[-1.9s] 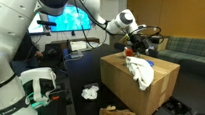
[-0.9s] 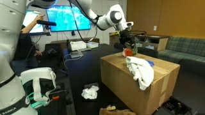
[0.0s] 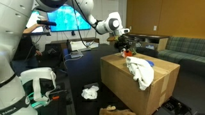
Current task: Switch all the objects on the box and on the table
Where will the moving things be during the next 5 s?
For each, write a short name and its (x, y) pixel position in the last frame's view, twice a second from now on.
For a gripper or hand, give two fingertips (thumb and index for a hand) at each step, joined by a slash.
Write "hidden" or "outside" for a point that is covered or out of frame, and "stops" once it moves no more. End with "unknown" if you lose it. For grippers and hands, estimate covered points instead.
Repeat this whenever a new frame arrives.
red plush radish with green leaves: (128, 53) (130, 53) (129, 53) (126, 51) (115, 51) (100, 54) (83, 58) (79, 62) (84, 67) (88, 72) (88, 72)
human hand on the left: (43, 22)/(46, 21) (42, 22)/(45, 21) (38, 19)/(40, 18) (28, 13)/(30, 12) (22, 15)/(25, 15) (23, 20)/(26, 21) (34, 28)/(37, 29) (42, 34)/(44, 34) (41, 35)/(44, 35) (36, 34)/(39, 35) (31, 35)/(34, 36)
gripper: (128, 53)/(121, 53) (130, 54)/(124, 55) (129, 55)/(127, 55) (125, 51)/(124, 51) (114, 49)/(113, 49) (96, 54)/(95, 54) (79, 57)/(78, 57) (77, 61)/(76, 61) (83, 66)/(81, 66) (87, 66)/(81, 65) (89, 68)/(83, 66)

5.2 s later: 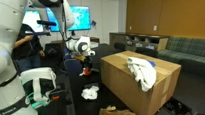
dark grey rectangular block: (91, 86) (91, 86) (91, 86) (91, 86) (91, 86) (91, 86) (92, 87) (92, 86) (91, 78) (91, 69) (95, 58)
human hand on the left: (30, 36)/(33, 37) (28, 38)/(32, 39) (27, 39)/(30, 41) (27, 40)/(31, 41) (28, 41)/(31, 42) (28, 42)/(31, 42) (28, 41)/(31, 42) (27, 38)/(31, 38) (23, 28)/(26, 29) (18, 19)/(22, 19) (23, 14)/(26, 14)
gripper: (89, 71)/(83, 68) (92, 79)/(87, 76) (91, 83)/(86, 80) (89, 86)/(85, 82) (87, 88)/(84, 83) (87, 89)/(85, 84) (89, 89)/(86, 84) (89, 89)/(86, 85) (87, 82)/(86, 81) (85, 73)/(83, 72) (88, 60)/(86, 60)

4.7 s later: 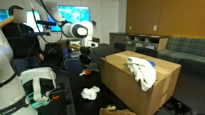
dark grey rectangular block: (91, 67) (97, 53) (110, 48) (119, 55) (123, 53) (127, 53) (131, 54) (131, 56) stops
human hand on the left: (17, 16)/(20, 16) (25, 14)/(29, 14) (39, 20)/(43, 20) (42, 25)/(45, 25) (42, 25)/(45, 25) (39, 19)/(42, 20) (38, 19)/(41, 19) (35, 16)/(39, 16) outside (7, 2)/(11, 3) (2, 4)/(6, 4)
gripper: (85, 70)/(83, 69) (92, 56)/(90, 55) (105, 51)/(103, 51) (115, 58)/(113, 58) (120, 56)/(118, 56) (123, 56)/(121, 56) (129, 57)/(127, 58) (129, 57)/(124, 58) (128, 51)/(121, 52) (120, 39)/(112, 41) (107, 35)/(101, 36)

